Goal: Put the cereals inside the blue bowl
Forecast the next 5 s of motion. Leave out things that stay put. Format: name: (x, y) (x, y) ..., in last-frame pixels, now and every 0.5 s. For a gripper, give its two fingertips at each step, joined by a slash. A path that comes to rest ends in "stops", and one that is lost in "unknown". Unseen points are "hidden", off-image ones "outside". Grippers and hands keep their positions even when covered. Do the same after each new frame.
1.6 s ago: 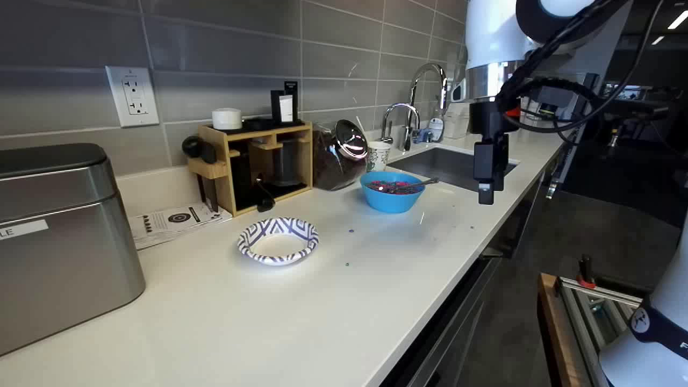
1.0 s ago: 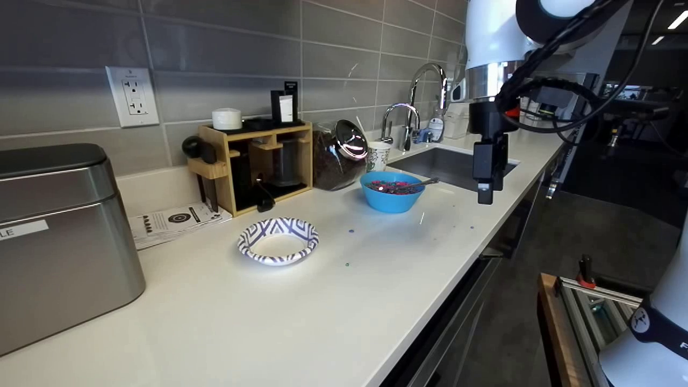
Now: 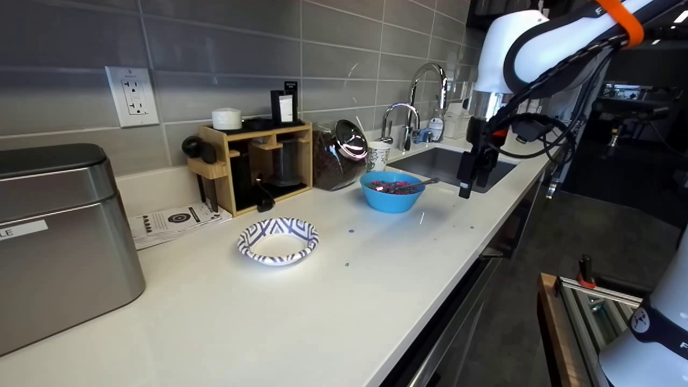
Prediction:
gripper: (479, 187)/(464, 198) (477, 195)/(463, 206) (471, 202)/(457, 215) (477, 218)/(465, 232) (475, 223)/(467, 232) (476, 222)/(468, 232) (477, 219)/(468, 230) (482, 220)/(474, 230) stops

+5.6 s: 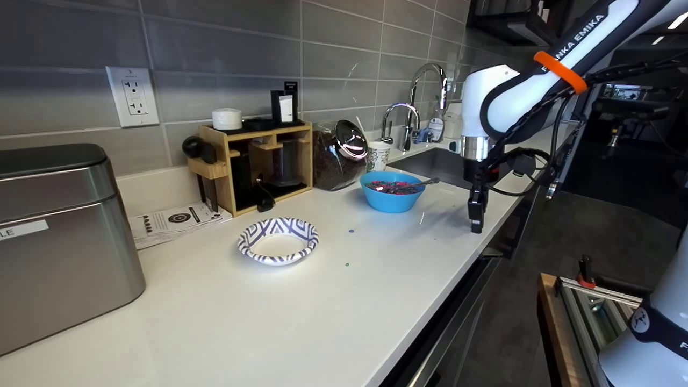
small cereal piece: hidden (470, 227) (418, 223) (418, 223) (418, 223) hidden hidden hidden hidden (418, 223) (418, 223)
gripper: (478, 227)/(476, 232) (475, 229)/(475, 229) (469, 222)/(469, 222) (458, 214)/(458, 214) (431, 210)/(431, 210) (426, 226)/(417, 229) (431, 226)/(414, 230) (428, 225)/(416, 228) (426, 222)/(414, 224) (419, 216)/(410, 218) (419, 221)/(411, 223)

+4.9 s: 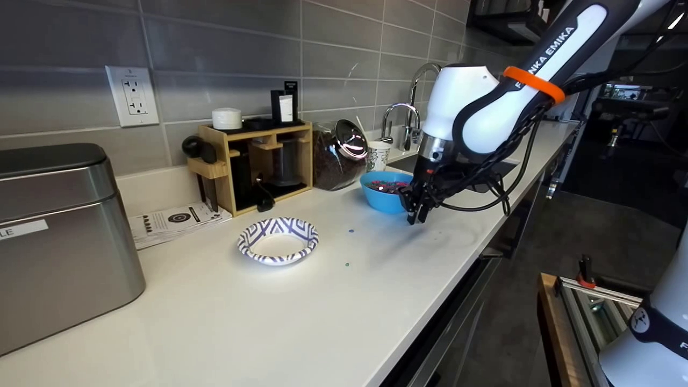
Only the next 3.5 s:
small cereal piece: (418, 223) (416, 223) (414, 213) (411, 203) (408, 173) (405, 161) hidden hidden
gripper: (420, 221)/(411, 223) (415, 221)/(414, 222) (416, 224)/(414, 225) (410, 206)/(409, 206) (408, 172)/(407, 172) (406, 160)/(405, 160) (409, 167)/(399, 166) (412, 174)/(387, 176)

